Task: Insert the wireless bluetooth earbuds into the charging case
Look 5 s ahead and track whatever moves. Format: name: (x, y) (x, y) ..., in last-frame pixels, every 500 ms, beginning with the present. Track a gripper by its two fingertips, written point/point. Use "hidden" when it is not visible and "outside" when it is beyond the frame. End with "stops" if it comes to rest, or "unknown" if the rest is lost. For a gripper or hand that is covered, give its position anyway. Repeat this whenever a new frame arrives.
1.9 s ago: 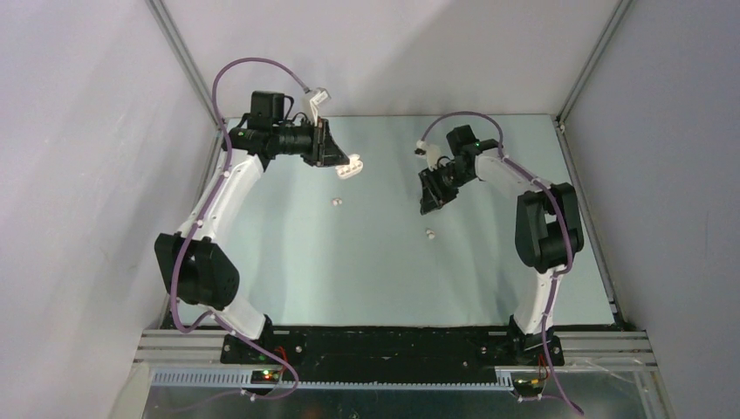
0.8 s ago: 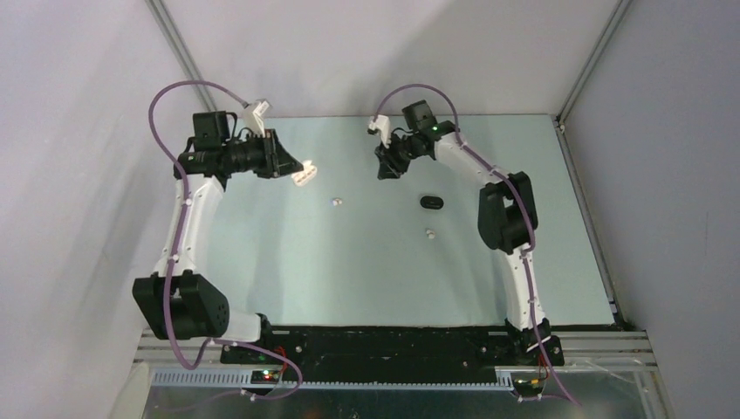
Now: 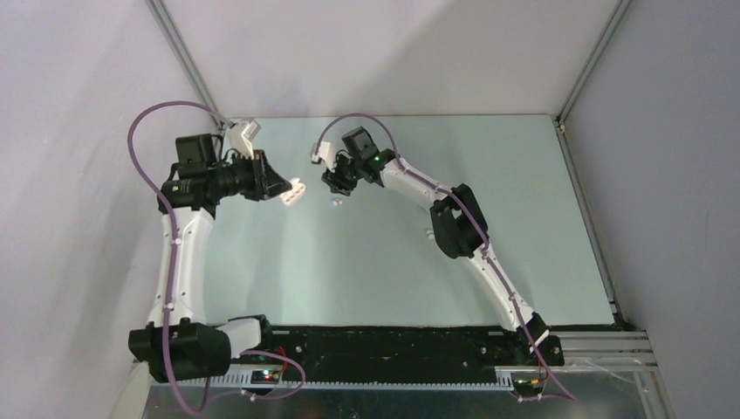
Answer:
white charging case: (293, 192) (291, 198) (291, 199) (291, 200) (291, 200) (291, 200) (304, 196) (318, 191) (332, 187) (346, 182) (360, 178)
white earbud: (336, 201) (336, 201) (336, 202) (336, 204) (336, 205) (336, 206) (345, 200) (353, 193) (361, 186) (370, 180) (378, 173)
robot's left gripper: (286, 184)/(290, 185) (284, 191)/(288, 192) (284, 192)/(288, 193) (284, 192)/(288, 193) (285, 193)/(288, 194) (285, 193)/(288, 194) (285, 193)/(288, 194) (287, 194)/(290, 194) (319, 163)/(321, 164) (370, 157)/(370, 157) (369, 157)/(369, 157)
robot's right gripper: (333, 190)/(336, 178) (336, 194)/(338, 180) (336, 201)/(337, 188) (337, 203)/(337, 192) (341, 210)/(340, 205) (340, 210)/(339, 204) (337, 206)/(336, 205) (342, 203)/(342, 203) (387, 143)/(387, 143) (388, 151)/(388, 151) (380, 167)/(380, 167)

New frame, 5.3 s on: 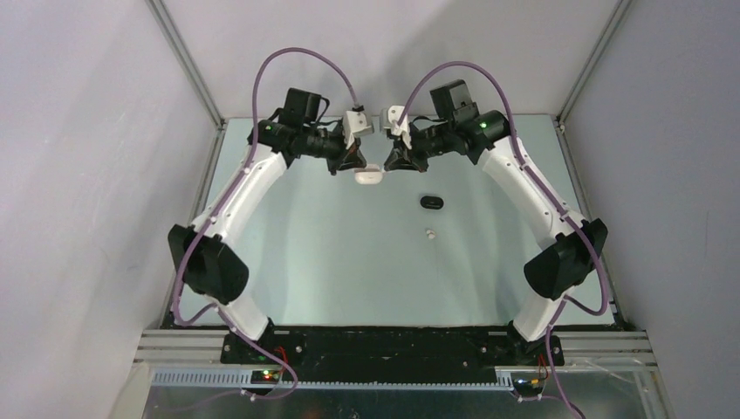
white charging case: (369, 175) (367, 169) (359, 216) (354, 239) (353, 238) (353, 238) (354, 238) (356, 232) (346, 207) (333, 179) (341, 206)
white earbud: (384, 169) (382, 175) (382, 178) (395, 192) (406, 207) (402, 210) (399, 213) (399, 213) (403, 203) (409, 190) (411, 187)
robot's left gripper: (367, 164)/(367, 164) (366, 156)/(366, 156) (369, 157)/(369, 157) (346, 173)/(348, 175) (332, 209)/(342, 212) (330, 239)/(346, 236) (341, 241)/(350, 237) (349, 234)/(349, 234) (348, 194)/(348, 194) (333, 165)/(333, 165) (346, 193)/(346, 193)
robot's right gripper: (384, 167)/(384, 167) (383, 173)/(383, 173) (379, 170)/(379, 170) (399, 185)/(399, 185) (407, 202)/(407, 202) (402, 207)/(402, 207) (399, 210)/(399, 210) (399, 209)/(399, 209) (404, 200)/(404, 200) (411, 186)/(411, 186) (397, 177)/(397, 177)

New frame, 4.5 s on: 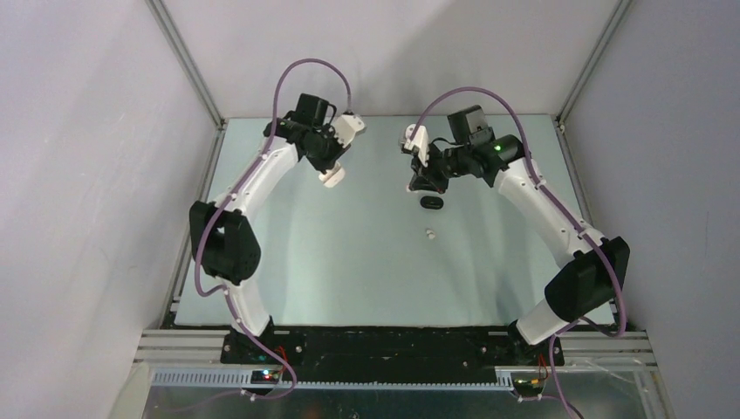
white charging case: (332, 176) (342, 210) (348, 230) (350, 229) (351, 227) (352, 226) (353, 225) (354, 223) (350, 185) (353, 186) (356, 192)
white earbud: (409, 189) (411, 187) (412, 186) (410, 187) (409, 188) (407, 190) (405, 191) (404, 192) (379, 187) (374, 186) (372, 186)
robot's left gripper: (333, 166)/(333, 166) (347, 196)/(347, 196) (353, 233)/(353, 233) (361, 237)/(362, 239) (357, 230)/(361, 236) (351, 235)/(355, 238) (354, 240)/(354, 241) (347, 221)/(347, 221) (340, 171)/(340, 171) (344, 176)/(344, 176) (349, 185)/(349, 185)
robot's right gripper: (410, 186)/(410, 186) (398, 177)/(398, 177) (417, 183)/(417, 183) (413, 184)/(413, 184) (412, 184)/(412, 184) (410, 187)/(410, 187) (410, 188)/(410, 188) (404, 190)/(404, 190) (377, 187)/(377, 187) (397, 191)/(397, 191) (370, 183)/(370, 183)

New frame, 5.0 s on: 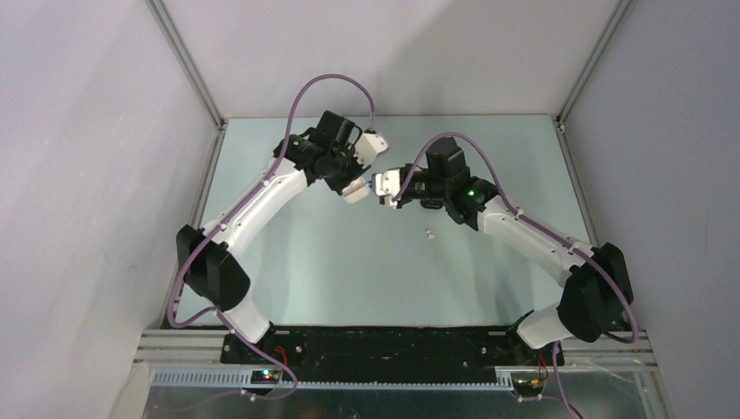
white charging case: (356, 191) (363, 213) (369, 230) (367, 228) (363, 231) (358, 235) (357, 236) (357, 236) (357, 236) (357, 236) (357, 223)
white earbud: (371, 185) (382, 202) (389, 217) (377, 217) (388, 226) (406, 236) (412, 247) stops
robot's left gripper: (349, 184)/(349, 184) (362, 203)/(362, 203) (363, 225)/(363, 225) (367, 214)/(367, 214) (362, 207)/(362, 207) (339, 207)/(343, 209) (308, 185)/(333, 186) (298, 190)/(326, 192) (282, 184)/(312, 187) (276, 183)/(307, 185) (265, 195)/(297, 196)
robot's right gripper: (370, 183)/(370, 183) (384, 194)/(384, 194) (385, 218)/(385, 218) (375, 218)/(375, 218) (373, 214)/(373, 214) (406, 224)/(406, 224) (407, 246)/(407, 242) (384, 211)/(384, 207) (365, 229)/(366, 223) (355, 243)/(353, 230) (360, 247)/(354, 234)

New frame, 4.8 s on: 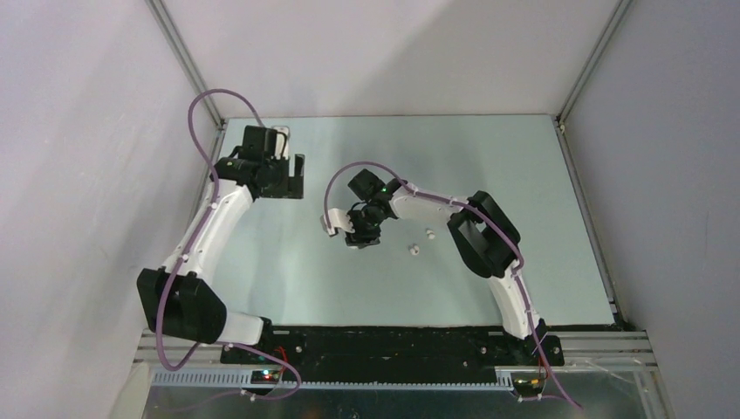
white charging case: (357, 238) (355, 189) (356, 147) (360, 136) (357, 137) (356, 152) (353, 174) (350, 205) (354, 229) (362, 233) (362, 232)
robot's left gripper: (268, 191)/(299, 192) (272, 199)/(301, 196) (319, 152)/(332, 149) (349, 123)/(356, 133) (353, 117)/(361, 126) (357, 122)/(361, 126) (359, 147)/(363, 151) (347, 200)/(355, 205) (361, 222)/(369, 227) (349, 189)/(367, 200) (292, 185)/(316, 187)
robot's right gripper: (360, 248)/(355, 234) (357, 238)/(354, 227) (352, 151)/(352, 142) (357, 134)/(356, 125) (351, 138)/(349, 129) (350, 139)/(350, 131) (360, 164)/(362, 148) (395, 173)/(408, 157) (407, 194)/(425, 188) (405, 203)/(412, 186) (378, 232)/(373, 215)

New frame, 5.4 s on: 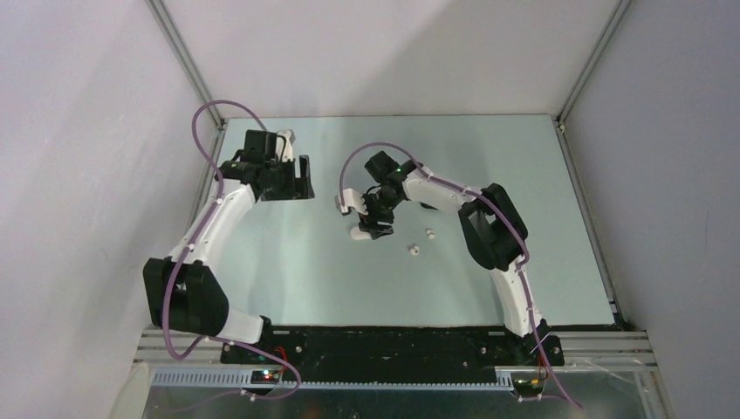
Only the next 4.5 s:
white charging case: (362, 233) (362, 236) (368, 182) (365, 166) (363, 165) (361, 167) (355, 173) stops
robot's left gripper: (286, 196)/(313, 195) (290, 205)/(315, 200) (324, 182)/(339, 182) (351, 165)/(359, 169) (359, 167)/(362, 169) (361, 166)/(363, 168) (354, 173)/(356, 179) stops
robot's right gripper: (373, 238)/(368, 220) (370, 239)/(368, 232) (377, 194)/(377, 183) (370, 179)/(371, 167) (366, 175)/(367, 162) (369, 182)/(373, 156) (367, 183)/(368, 158) (357, 180)/(359, 163) (360, 158)/(364, 146) (361, 174)/(361, 157)

